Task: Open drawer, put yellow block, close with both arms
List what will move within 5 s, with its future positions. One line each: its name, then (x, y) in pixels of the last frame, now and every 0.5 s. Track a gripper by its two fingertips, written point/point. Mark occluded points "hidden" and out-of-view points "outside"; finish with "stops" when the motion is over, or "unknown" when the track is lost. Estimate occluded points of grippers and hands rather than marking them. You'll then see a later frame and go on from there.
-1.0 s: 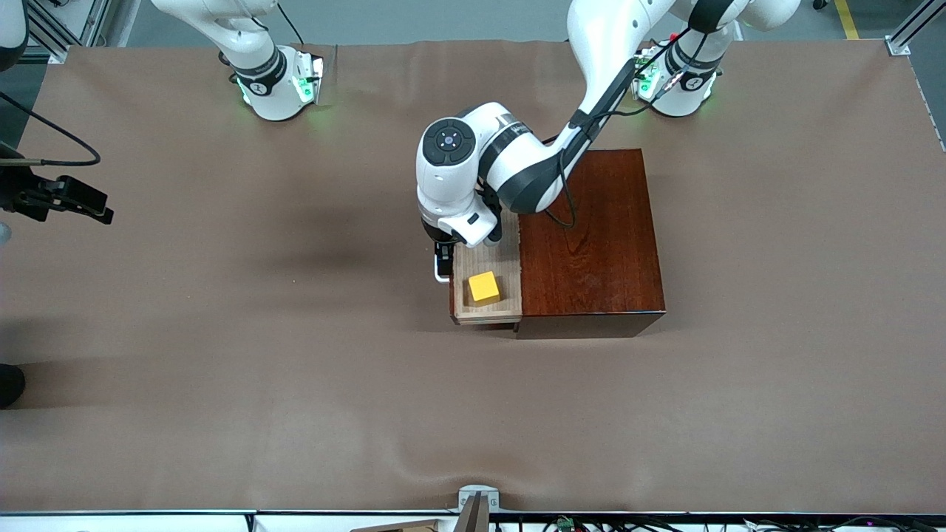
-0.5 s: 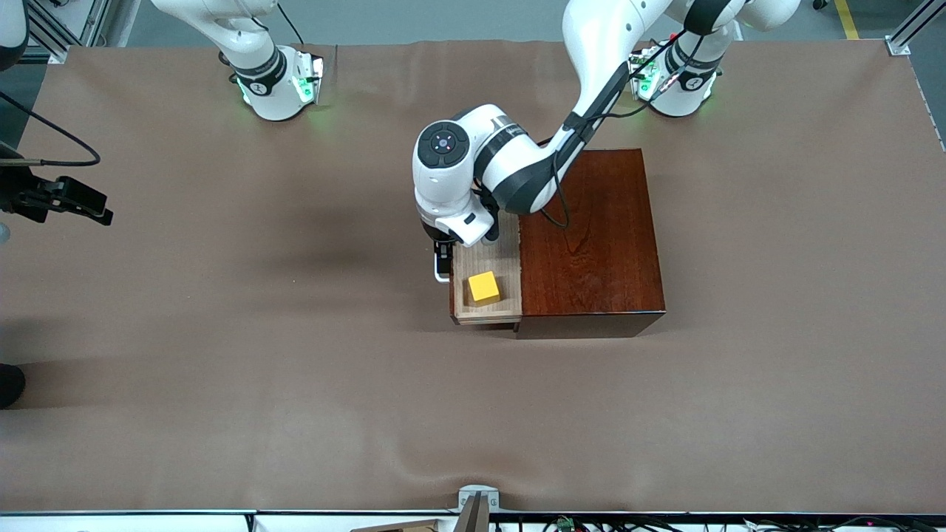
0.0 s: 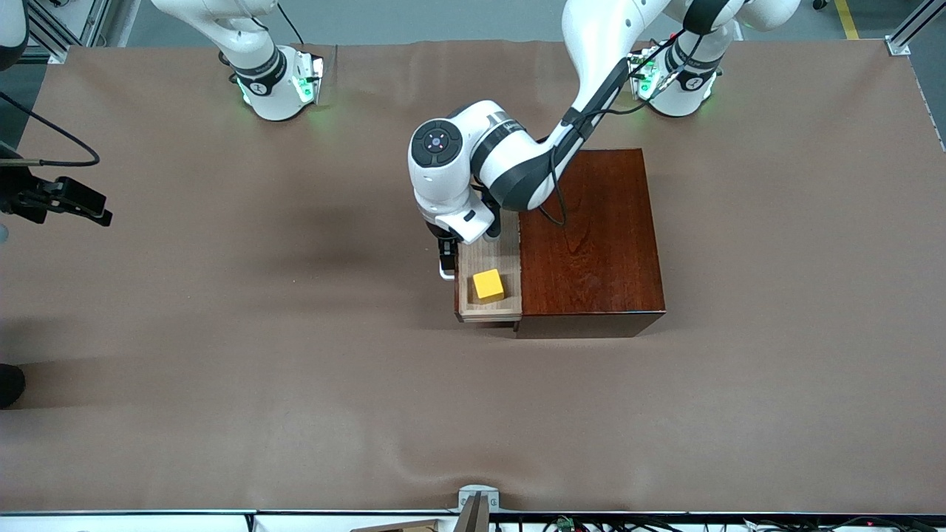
wooden drawer with white handle: (516, 244) (535, 244) (555, 244) (573, 244) stops
yellow block: (488, 285) (506, 285) (523, 285) hidden hidden hidden hidden hidden hidden hidden hidden
robot's left gripper: (448, 262)/(447, 222) (467, 261)/(465, 221) (487, 261)/(483, 221) (513, 263)/(506, 223) (515, 261)/(508, 221) (513, 261)/(507, 221) (520, 282)/(513, 239) (607, 331)/(598, 282) (719, 379)/(708, 326) (771, 387)/(773, 335) (787, 368)/(800, 322)

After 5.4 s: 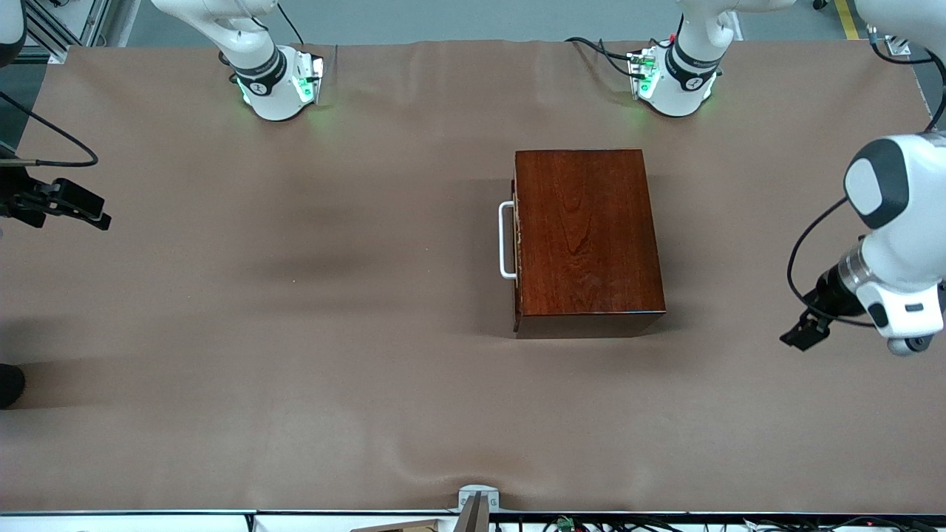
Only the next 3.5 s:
robot's left gripper: (788, 341)/(808, 303) (783, 299)/(819, 276) (772, 265)/(818, 253) (795, 242)/(846, 234) (804, 209)/(863, 204) (807, 186)/(869, 185) (795, 188)/(856, 189) (788, 188)/(849, 189)

